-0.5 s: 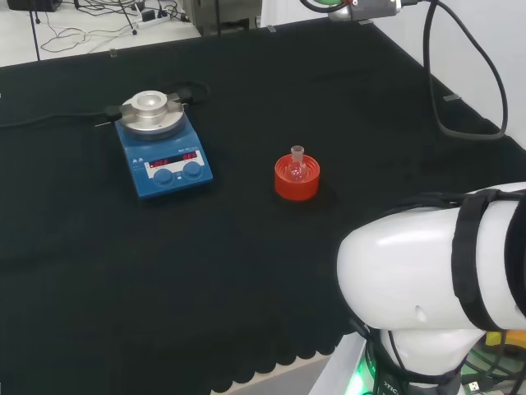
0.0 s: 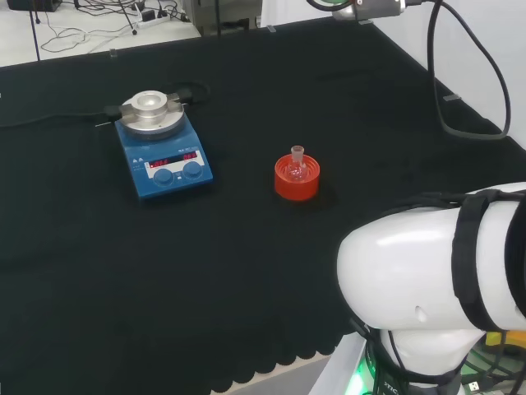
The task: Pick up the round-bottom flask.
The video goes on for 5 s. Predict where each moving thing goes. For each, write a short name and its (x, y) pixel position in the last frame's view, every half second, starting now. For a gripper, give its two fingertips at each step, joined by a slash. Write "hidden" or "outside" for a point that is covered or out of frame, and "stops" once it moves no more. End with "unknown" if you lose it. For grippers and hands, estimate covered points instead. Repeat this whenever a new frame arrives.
robot gripper: outside outside outside (315, 7)/(328, 0) (310, 46)/(324, 20) (301, 90)/(316, 60) (296, 115)/(310, 86) (290, 141)/(305, 112) (289, 150)/(303, 122) (286, 161)/(300, 134) (290, 162)/(302, 136)

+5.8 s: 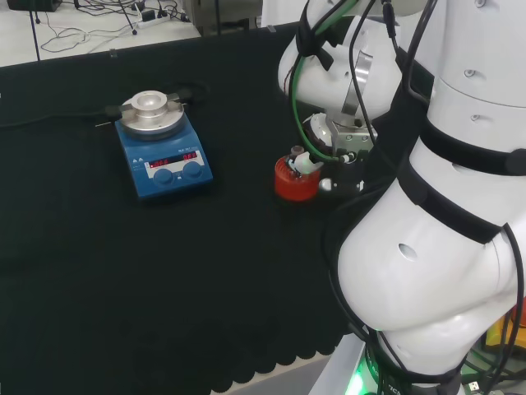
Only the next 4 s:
round-bottom glass flask: (297, 166) (296, 166) (294, 166) (294, 166) (294, 166) (294, 166) (294, 166) (295, 161) (298, 149)
robot gripper: (288, 163)/(300, 138) (289, 163)/(300, 139) (290, 162)/(299, 139) (287, 162)/(297, 139) (283, 161)/(295, 138) (282, 160)/(294, 138) (282, 161)/(292, 144) (285, 157)/(293, 144) (287, 145)/(295, 134)

